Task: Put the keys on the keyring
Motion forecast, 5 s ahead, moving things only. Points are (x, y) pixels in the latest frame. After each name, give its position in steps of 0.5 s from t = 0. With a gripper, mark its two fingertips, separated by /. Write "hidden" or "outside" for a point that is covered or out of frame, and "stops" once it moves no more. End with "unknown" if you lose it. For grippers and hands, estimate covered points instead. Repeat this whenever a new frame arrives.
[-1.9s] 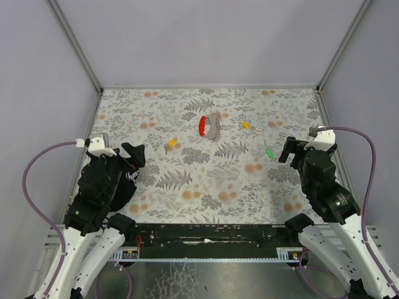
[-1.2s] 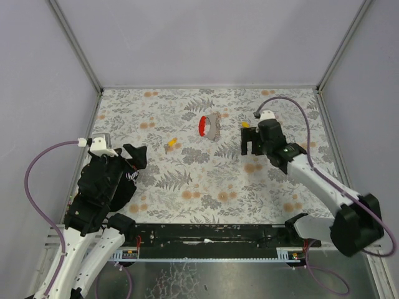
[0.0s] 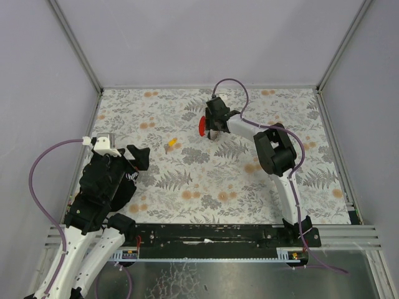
metal keyring holder with red handle: (210, 126) (211, 143) (211, 170) (212, 182) (213, 182) (213, 181) (213, 181) (211, 180) (210, 177) (209, 169) (208, 166)
robot's left gripper: (127, 148)/(150, 148) (130, 148)/(153, 149) (148, 154)/(167, 152) (168, 169)/(183, 166) (187, 171)/(200, 170) (209, 167)/(216, 167) (216, 165)/(221, 165) (217, 162)/(217, 162) (211, 157)/(211, 157) (208, 156)/(208, 156) (208, 157)/(208, 157)
robot's right gripper: (208, 126)/(220, 126) (212, 141)/(220, 140) (215, 172)/(224, 171) (213, 182)/(227, 178) (223, 161)/(236, 157) (235, 162)/(247, 160) (240, 158)/(252, 157) (238, 158)/(250, 157) (229, 166)/(238, 163) (225, 162)/(235, 157) (225, 162)/(231, 155)

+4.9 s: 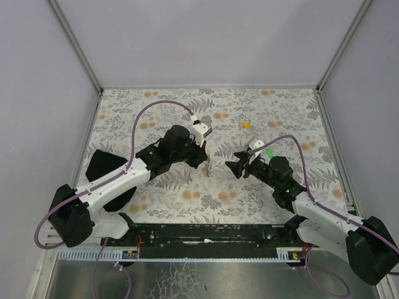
metal keyring holder with red handle: (208, 163) (207, 169) (209, 170) (210, 172) (211, 173) (211, 174) (212, 177) (209, 172) (211, 173) (208, 171) (206, 171)
robot's left gripper: (208, 157)/(208, 157) (209, 160)/(209, 160) (209, 163)/(209, 163) (210, 162)/(210, 162) (210, 162)/(210, 162) (211, 162)/(211, 162) (208, 165)/(208, 165) (206, 167)/(206, 167) (202, 168)/(208, 171) (193, 153)/(200, 158) (201, 158)/(204, 163)
robot's right gripper: (225, 162)/(233, 154) (219, 166)/(223, 160) (216, 159)/(220, 155) (213, 170)/(216, 168) (211, 168)/(213, 167) (211, 168)/(212, 167) (216, 167)/(216, 167) (215, 165)/(215, 165) (214, 161)/(214, 161) (210, 157)/(210, 157) (208, 160)/(208, 160)

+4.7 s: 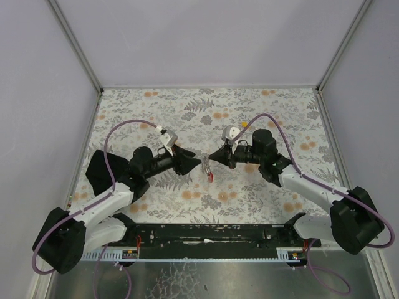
metal keyring holder with red handle: (207, 169) (206, 174) (206, 176) (206, 177) (207, 177) (207, 176) (203, 176) (203, 179) stops
robot's left gripper: (197, 155)/(202, 160) (202, 161)/(204, 165) (204, 164)/(205, 167) (205, 162)/(206, 165) (207, 164)/(207, 165) (208, 164)/(208, 164) (203, 164)/(203, 164) (203, 170)/(203, 170) (205, 172)/(205, 172) stops
robot's right gripper: (209, 157)/(209, 157) (207, 160)/(207, 160) (207, 162)/(207, 162) (208, 164)/(208, 164) (208, 164)/(208, 164) (208, 165)/(208, 165) (214, 162)/(216, 154) (215, 173)/(217, 164) (212, 175)/(212, 167) (207, 175)/(207, 169) (205, 175)/(205, 170)

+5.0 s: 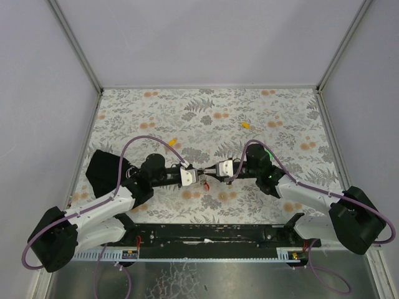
robot's right gripper: (205, 174)/(205, 170) (205, 172)/(205, 172) (205, 171)/(205, 171) (205, 171)/(205, 171) (205, 171)/(205, 171) (205, 171)/(205, 171) (215, 158)/(221, 149) (251, 146)/(262, 144) (266, 143)/(276, 144) (259, 148)/(271, 150) (249, 151)/(258, 153)

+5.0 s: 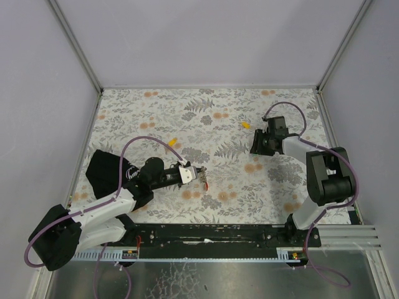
key with green tag: hidden (256, 151) (255, 150) (254, 148) (250, 149) (247, 150) hidden (239, 176) (232, 172) (227, 169) (227, 170)
robot's right gripper: (250, 151)/(258, 153) (256, 150)/(262, 149) (257, 148)/(261, 147) (257, 149)/(261, 147) (259, 146)/(260, 146) (253, 148)/(253, 148) (248, 165)/(248, 165) (246, 179)/(246, 179) (231, 166)/(231, 166) (227, 165)/(229, 164) (227, 162)/(231, 159)

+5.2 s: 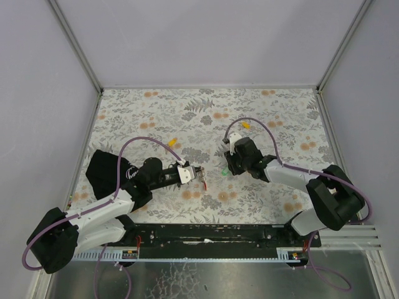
key with green tag: (227, 170) (227, 170) (227, 171) (227, 172) (229, 173) hidden (217, 167) (213, 174) (208, 179) stops
robot's left gripper: (202, 170)/(202, 170) (202, 170)/(202, 170) (202, 170)/(202, 170) (202, 170)/(202, 170) (202, 170)/(202, 170) (203, 171)/(203, 171) (203, 173)/(203, 173) (205, 176)/(205, 176) stops
robot's right gripper: (228, 168)/(233, 165) (227, 165)/(231, 163) (226, 165)/(229, 163) (228, 165)/(229, 164) (227, 165)/(227, 165) (221, 160)/(221, 160) (215, 165)/(215, 165) (211, 173)/(211, 173) (208, 177)/(208, 177) stops

